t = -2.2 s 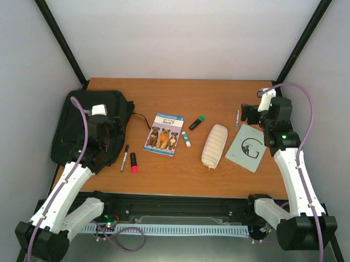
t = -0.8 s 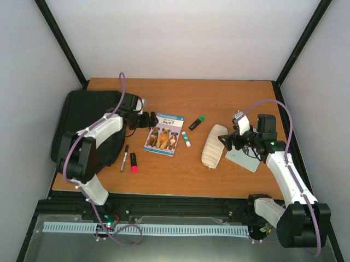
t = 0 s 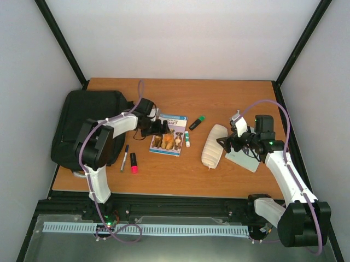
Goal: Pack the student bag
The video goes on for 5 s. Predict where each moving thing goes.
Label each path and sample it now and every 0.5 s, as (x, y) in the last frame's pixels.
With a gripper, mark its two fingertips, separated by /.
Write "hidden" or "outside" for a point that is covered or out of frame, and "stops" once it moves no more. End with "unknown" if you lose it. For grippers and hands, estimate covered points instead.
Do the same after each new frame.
dog picture book: (169, 135) (183, 135) (191, 135) stops
white and green glue stick: (187, 139) (200, 140) (209, 140) stops
green-capped black highlighter: (197, 123) (202, 123) (208, 123) stops
blue-capped white pen: (125, 158) (125, 158) (125, 158) (125, 158) (125, 158) (125, 158) (125, 158) (126, 159) (129, 159) (138, 161) (143, 164)
robot's left gripper: (154, 134)/(170, 132) (169, 137)/(184, 136) (175, 138)/(191, 139) (149, 152)/(167, 152) (131, 144)/(150, 143) (126, 148)/(145, 147) (127, 150)/(146, 149) (122, 152)/(141, 150) (130, 154)/(149, 152) (141, 156)/(159, 155) (148, 161)/(165, 162)

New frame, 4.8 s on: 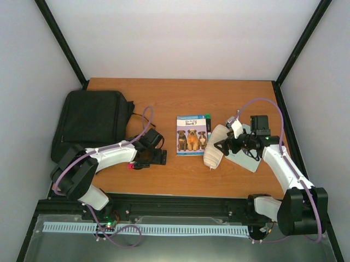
black backpack: (90, 130) (90, 130) (90, 130) (91, 129) (106, 118) (129, 114) (135, 113) (135, 113) (134, 114) (135, 114) (137, 115)
robot's left gripper: (148, 159)/(166, 160) (138, 142)/(157, 142) (119, 128)/(135, 128) (119, 133)/(126, 134) (134, 120)/(135, 120) (161, 118)/(165, 118) (133, 103)/(152, 100) (103, 124)/(118, 112) (100, 129)/(114, 117) (111, 141)/(125, 130) (109, 135)/(125, 124)

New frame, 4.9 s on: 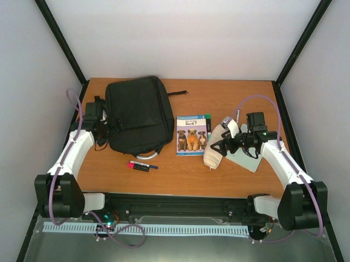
robot's left gripper: (109, 138)/(124, 126) (122, 123)/(140, 119) (136, 113)/(156, 111) (164, 121)/(175, 120) (172, 138)/(183, 135) (172, 144)/(184, 141) (172, 146)/(185, 142) (176, 144)/(188, 137) (179, 142)/(186, 136) (184, 136)/(191, 130) (186, 134)/(191, 130)
robot's right gripper: (211, 147)/(222, 136) (213, 127)/(227, 118) (214, 120)/(225, 112) (216, 122)/(223, 118) (208, 135)/(212, 132) (202, 134)/(205, 133) (205, 137)/(206, 136) stops

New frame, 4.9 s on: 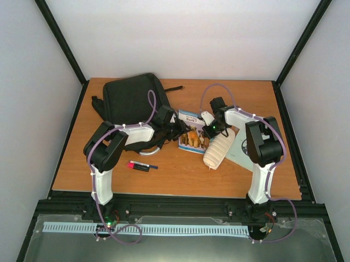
dog picture book: (192, 132) (191, 131) (173, 113) (174, 107) (176, 102) (178, 100) (178, 99) (178, 98) (194, 101) (210, 114) (210, 114)
robot's left gripper: (185, 134)/(191, 130) (187, 132)/(187, 132) (170, 118)/(170, 118) (165, 112)/(165, 112) (170, 108)/(170, 108) (170, 106)/(170, 106) (170, 104)/(170, 104) (168, 104)/(170, 105) (143, 112)/(161, 110) (106, 118)/(125, 110) (89, 114)/(106, 105)
robot's right gripper: (204, 137)/(204, 137) (202, 139)/(202, 138) (205, 107)/(209, 104) (205, 109)/(209, 101) (190, 116)/(188, 107) (194, 121)/(187, 113) (191, 112)/(191, 107) (190, 104)/(190, 104) (204, 111)/(204, 111) (220, 120)/(220, 120) (220, 123)/(220, 123)

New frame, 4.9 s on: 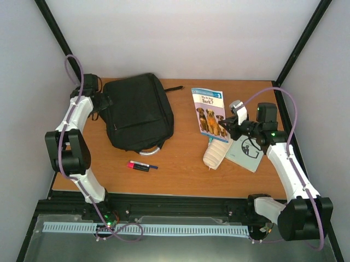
black backpack: (136, 112) (136, 112) (143, 112) (155, 113) (161, 114) stops
dog picture book: (211, 114) (209, 116) (209, 117) (209, 118) (209, 118) (208, 120) (208, 121) (209, 121) (210, 121) stops
robot's left gripper: (89, 113)/(107, 104) (95, 114)/(111, 106) (109, 104)/(121, 98) (128, 110)/(140, 105) (119, 102)/(135, 96) (136, 119)/(153, 117) (133, 122)/(152, 118) (147, 126)/(160, 127) (168, 140)/(178, 147) (168, 141)/(177, 149) (165, 141)/(172, 148)

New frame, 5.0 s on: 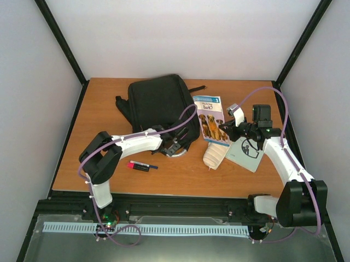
dog picture book: (212, 120) (212, 120) (212, 117) (210, 115) (204, 144) (202, 154) (192, 154) (180, 147) (175, 141) (173, 136) (170, 138)
robot's left gripper: (165, 141)/(172, 148) (168, 143)/(170, 145) (169, 139)/(169, 139) (166, 118)/(166, 118) (162, 117)/(162, 117) (164, 118)/(164, 118) (165, 118)/(165, 118) (163, 114)/(163, 114) (163, 115)/(163, 115) (161, 116)/(161, 116) (160, 116)/(160, 116)
robot's right gripper: (220, 126)/(220, 126) (220, 126)/(220, 126) (220, 123)/(220, 123) (219, 120)/(219, 120) (215, 145)/(215, 145) (212, 153)/(212, 153) (201, 153)/(201, 153) (186, 145)/(186, 146) (181, 137)/(181, 137) (181, 133)/(187, 136) (189, 136)/(195, 135)

